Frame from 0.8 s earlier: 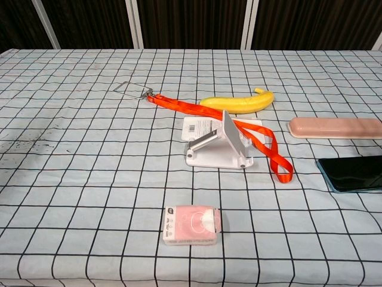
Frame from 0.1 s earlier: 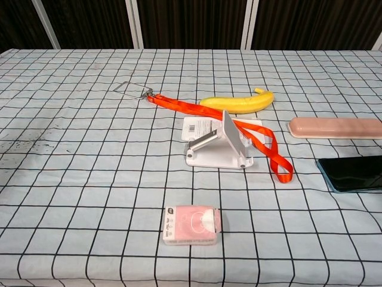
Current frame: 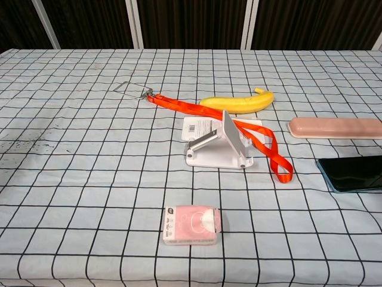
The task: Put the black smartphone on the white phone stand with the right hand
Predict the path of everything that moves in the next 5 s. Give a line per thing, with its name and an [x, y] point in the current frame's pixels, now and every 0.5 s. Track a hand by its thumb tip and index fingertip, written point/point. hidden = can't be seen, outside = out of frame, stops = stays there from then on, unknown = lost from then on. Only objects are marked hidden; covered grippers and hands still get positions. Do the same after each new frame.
black smartphone with blue edges: [371, 173] [371, 173] [371, 173] [371, 173] [372, 174] [373, 174] [374, 175] [377, 176] [380, 160] [377, 121] [337, 97]
right robot hand: outside [381, 158]/[364, 121] [381, 176]/[353, 137] [378, 192]/[344, 152] [372, 195]/[340, 158] [370, 196]/[339, 159] [368, 197]/[339, 161] [372, 198]/[343, 161] [379, 181]/[353, 143] [375, 144]/[359, 101] [329, 111]/[326, 72]

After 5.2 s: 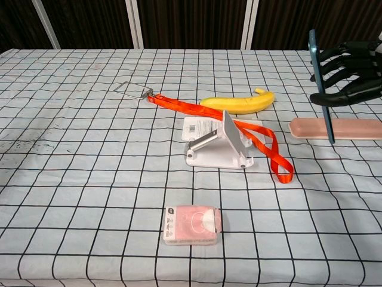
black smartphone with blue edges: [321, 87] [271, 104] [266, 92] [261, 102] [256, 102] [255, 104] [255, 113] [254, 116] [251, 119] [238, 120] [225, 119]
white phone stand: [220, 145] [220, 145] [220, 145] [220, 145] [220, 145] [220, 145] [223, 144] [225, 142] [227, 142] [223, 143] [218, 145]
right robot hand: [311, 98]/[312, 61] [260, 115]/[264, 75] [255, 102]/[261, 66] [249, 110]/[257, 76] [245, 109]/[252, 76] [244, 111]/[252, 78] [244, 121]/[252, 87] [243, 126]/[251, 91] [240, 131]/[248, 94] [233, 138]/[246, 89] [235, 135]/[256, 71]

